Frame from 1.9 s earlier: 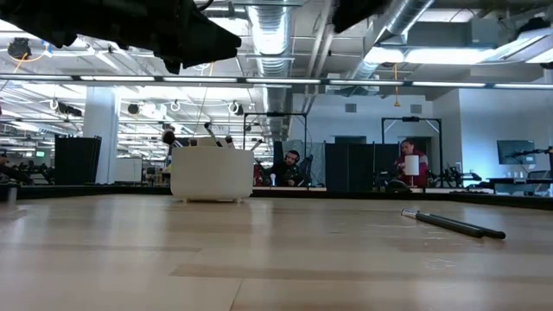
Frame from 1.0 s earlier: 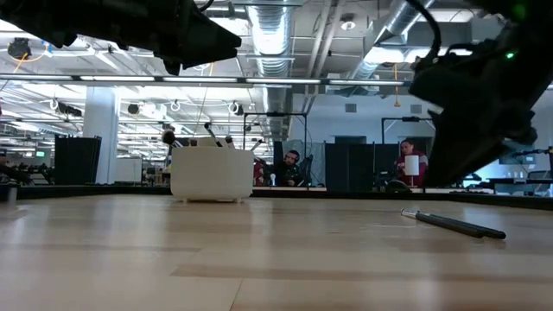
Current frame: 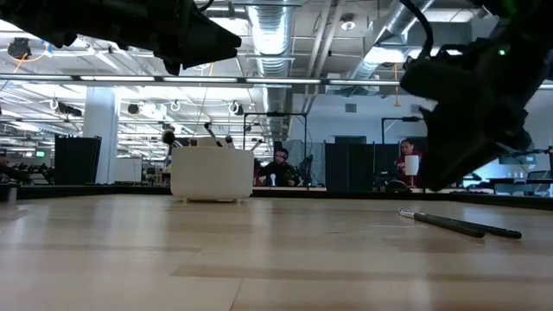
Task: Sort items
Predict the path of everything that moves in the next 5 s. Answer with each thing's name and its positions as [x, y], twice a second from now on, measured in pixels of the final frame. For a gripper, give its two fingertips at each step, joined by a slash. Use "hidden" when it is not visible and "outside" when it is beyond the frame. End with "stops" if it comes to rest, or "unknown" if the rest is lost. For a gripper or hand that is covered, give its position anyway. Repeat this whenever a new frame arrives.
thin black makeup brush: [465, 225] [484, 220] [486, 218] [393, 204] [391, 213] [391, 213] [391, 213] [380, 197] [348, 157] [306, 85] [272, 33]
black makeup brush with silver ferrule: [442, 224] [421, 225] [395, 225] stops
robot's left gripper: [236, 52]/[240, 43] [236, 52]/[240, 43] [237, 52]/[240, 43] [237, 51]/[240, 42] [236, 52]/[239, 42] [236, 52]/[239, 42] [236, 51]/[239, 42] [236, 51]/[239, 42] [247, 111]/[247, 101] [258, 69]/[257, 59] [252, 19]/outside
robot's right gripper: [420, 186]/[431, 189] [424, 230]/[431, 227] [411, 210]/[411, 210] [314, 146]/[314, 146] [338, 97]/[338, 97] [382, 188]/[383, 188] [375, 223]/[382, 221] [379, 226]/[380, 225] [327, 188]/[327, 189] [289, 74]/[289, 75] [263, 20]/[263, 21]

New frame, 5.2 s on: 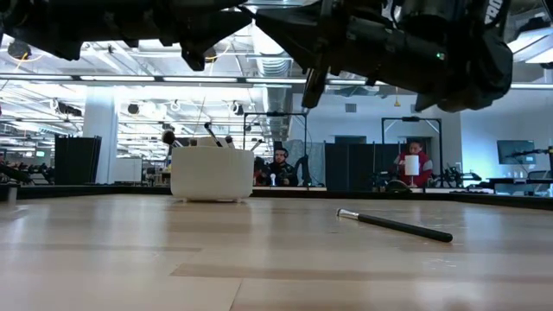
thin black makeup brush: [262, 23] [258, 30] [254, 37] [233, 79] [225, 109] [227, 133] [238, 156] [240, 161] stops
black makeup brush with silver ferrule: [395, 225] [395, 225] [395, 225] [395, 225] [395, 225] [395, 225] [395, 225] [395, 225] [394, 225] [385, 206] [346, 120]
robot's left gripper: [252, 17]/outside [250, 5]/[249, 3] [251, 12]/[251, 11] [242, 71]/[243, 70] [231, 104]/[232, 104] [229, 119]/[231, 119] [234, 113]/[239, 112] [242, 58]/[244, 53] [242, 52]/[244, 46] [241, 50]/[243, 44] [240, 33]/[239, 25]
robot's right gripper: [257, 19]/[257, 20] [241, 15]/[241, 19] [253, 8]/[252, 20] [305, 48]/[304, 63] [307, 48]/[306, 63] [307, 48]/[305, 63] [310, 42]/[307, 58] [350, 108]/[355, 122] [326, 205]/[340, 207] [339, 226]/[341, 226] [286, 123]/[287, 123]

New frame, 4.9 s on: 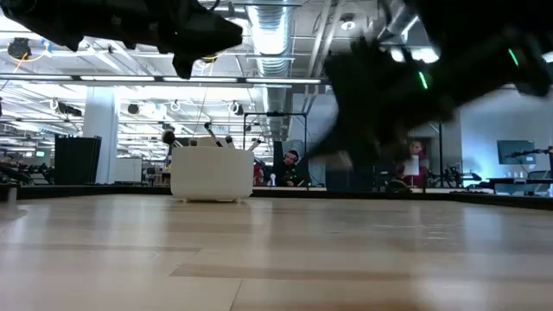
black makeup brush with silver ferrule: [367, 168] [303, 30] [276, 6] [253, 12] [239, 16] [239, 16] [238, 16] [238, 18] [240, 29] [260, 20] [270, 37]
robot's left gripper: [242, 41]/[242, 34] [235, 18]/[233, 8] outside [239, 5]/outside outside outside outside [237, 1]/outside [237, 9]/[236, 6] [237, 18]/[237, 8] [237, 21]/[237, 10]
robot's right gripper: [306, 169]/[307, 169] outside outside outside outside outside outside outside outside outside outside

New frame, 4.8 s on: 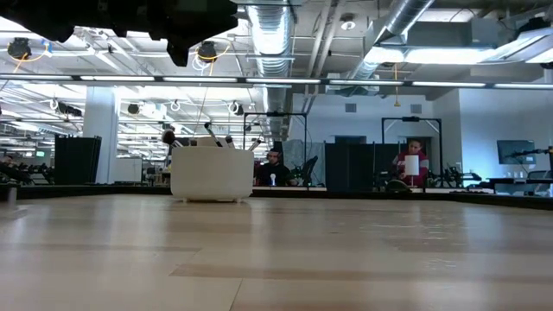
black makeup brush with silver ferrule: [286, 2] [246, 91] [230, 112] [219, 131] [216, 144] stops
robot's left gripper: [237, 21]/[236, 10] [237, 21]/[237, 10] [237, 24]/[236, 14] [236, 27]/[235, 16] [234, 22]/[232, 11] outside [163, 13]/[163, 13] [139, 30]/[139, 30] stops
robot's right gripper: outside [238, 49]/[238, 49] [214, 88]/[214, 88] [211, 106]/[214, 107] [206, 71]/[211, 72] [262, 20]/[263, 21] outside outside [461, 20]/[461, 20] [459, 36]/[459, 36] [458, 38]/[458, 38]

